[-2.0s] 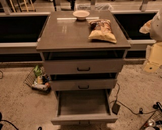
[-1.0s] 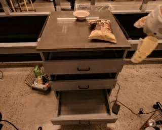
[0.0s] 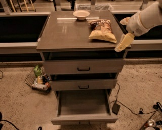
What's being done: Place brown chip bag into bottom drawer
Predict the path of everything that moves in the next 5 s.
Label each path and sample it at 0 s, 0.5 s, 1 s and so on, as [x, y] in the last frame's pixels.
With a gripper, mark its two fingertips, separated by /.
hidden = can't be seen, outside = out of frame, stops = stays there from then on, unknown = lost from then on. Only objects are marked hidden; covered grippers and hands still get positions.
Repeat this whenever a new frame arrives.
brown chip bag: [102, 31] [102, 31] [102, 31] [102, 31] [102, 31] [102, 30] [102, 28] [102, 28] [103, 28] [100, 32] [94, 42]
robot gripper: [120, 22]/[116, 50] [115, 22]/[110, 47] [111, 22]/[104, 44] [109, 22]/[102, 43] [107, 22]/[100, 42] [105, 23]/[98, 39] [103, 25]/[100, 34] [106, 26]/[104, 31] [106, 27]/[104, 31] [104, 30]/[103, 34] [101, 39]/[102, 45]

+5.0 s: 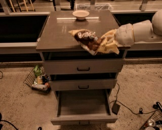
brown chip bag: [94, 42] [88, 60] [85, 65] [84, 72] [82, 86] [81, 95] [82, 96] [87, 98] [91, 99] stops
robot gripper: [101, 39]/[102, 45] [97, 59]/[99, 64] [95, 66]/[98, 72] [93, 70]/[97, 76] [91, 82]/[94, 87] [89, 91]/[93, 95] [90, 92]/[93, 96] [93, 95]/[96, 99] [96, 96]/[98, 101] [95, 97]/[97, 101] [95, 98]/[97, 101]

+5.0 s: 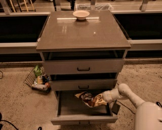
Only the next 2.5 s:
brown chip bag: [91, 100] [90, 100] [90, 100] [91, 100] [90, 102] [90, 104]
robot gripper: [95, 98]/[97, 101] [95, 98]/[96, 101] [94, 98]/[96, 101] [95, 98]/[96, 101] [95, 95]/[98, 106] [96, 93]/[100, 111]

